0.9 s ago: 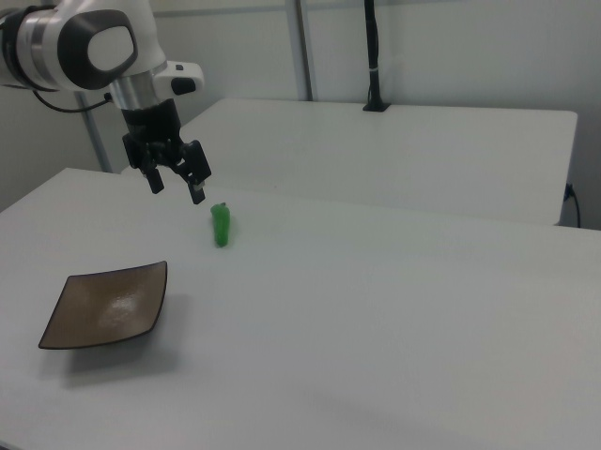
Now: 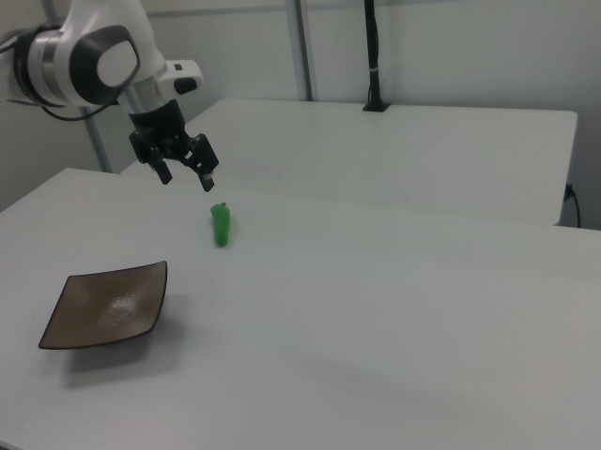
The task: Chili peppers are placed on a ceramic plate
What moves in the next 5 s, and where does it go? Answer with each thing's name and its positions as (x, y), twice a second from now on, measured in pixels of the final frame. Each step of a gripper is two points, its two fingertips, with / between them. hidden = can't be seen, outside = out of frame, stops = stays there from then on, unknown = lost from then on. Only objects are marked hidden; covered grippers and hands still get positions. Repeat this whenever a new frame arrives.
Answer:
green chili pepper: (221, 224) (221, 224) (221, 224) (221, 224) (221, 224) (220, 222) (218, 209) (215, 197) (204, 198) (183, 214) (164, 237)
gripper: (208, 188)/(170, 182) (209, 183)/(172, 178) (214, 189)/(180, 185) (233, 196)/(200, 194) (239, 209)/(206, 210) (235, 223)/(203, 224) (226, 226)/(214, 226) (228, 206)/(216, 205) (209, 202)/(197, 201) (193, 218)/(180, 217) (171, 231)/(158, 230)

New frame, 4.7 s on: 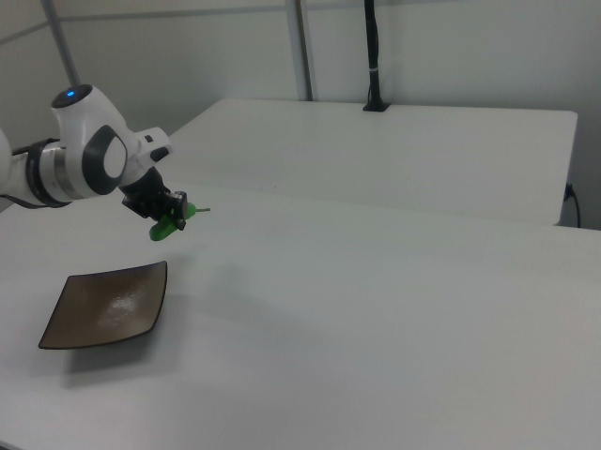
green chili pepper: (173, 222) (154, 251) (136, 279) (120, 304) stops
gripper: (182, 226)/(169, 226) (161, 237)/(148, 236) (158, 257)/(139, 256) (156, 256)/(116, 258) (165, 229)/(125, 229) (181, 216)/(146, 210) (195, 207)/(160, 198) (192, 210)/(155, 201) (191, 214)/(152, 205) stops

